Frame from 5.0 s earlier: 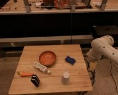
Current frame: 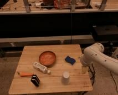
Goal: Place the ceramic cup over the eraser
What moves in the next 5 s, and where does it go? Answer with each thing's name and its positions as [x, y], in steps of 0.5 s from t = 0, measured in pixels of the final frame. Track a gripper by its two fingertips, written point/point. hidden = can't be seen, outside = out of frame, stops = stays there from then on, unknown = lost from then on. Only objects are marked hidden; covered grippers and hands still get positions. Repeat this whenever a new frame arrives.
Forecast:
robot's right gripper: [82, 72]/[78, 58] [81, 72]/[77, 59] [79, 73]/[75, 59] [77, 73]/[73, 60] [75, 73]/[71, 60] [74, 74]/[70, 61] [72, 74]/[68, 61] [72, 75]/[67, 62] [71, 76]/[66, 63] [70, 76]/[65, 63] [69, 77]/[63, 65]

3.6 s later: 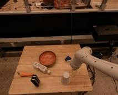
white ceramic cup: [66, 78] [66, 78] [66, 78] [66, 78] [66, 78] [66, 78] [65, 77] [65, 77] [65, 76] [65, 76] [64, 75]
robot's right gripper: [72, 75]/[67, 62] [71, 76]/[66, 63] [70, 76]/[65, 64] [69, 78]/[63, 65] [69, 80]/[62, 68] [66, 80]/[62, 73] [65, 77]/[64, 76] [65, 76]/[64, 75] [64, 75]/[63, 74] [64, 74]/[63, 73] [63, 74]/[62, 73]

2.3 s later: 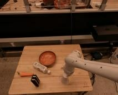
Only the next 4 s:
white ceramic cup: [66, 78] [65, 78] [65, 77] [65, 77] [65, 76] [64, 76] [64, 75] [64, 75] [64, 74]
robot's right gripper: [67, 81]/[61, 71] [65, 78]/[63, 75] [65, 76]/[64, 75] [65, 76]/[64, 75] [64, 75]/[63, 73] [63, 74]/[62, 73] [64, 75]/[61, 71] [64, 75]/[60, 70] [61, 73]/[60, 71]

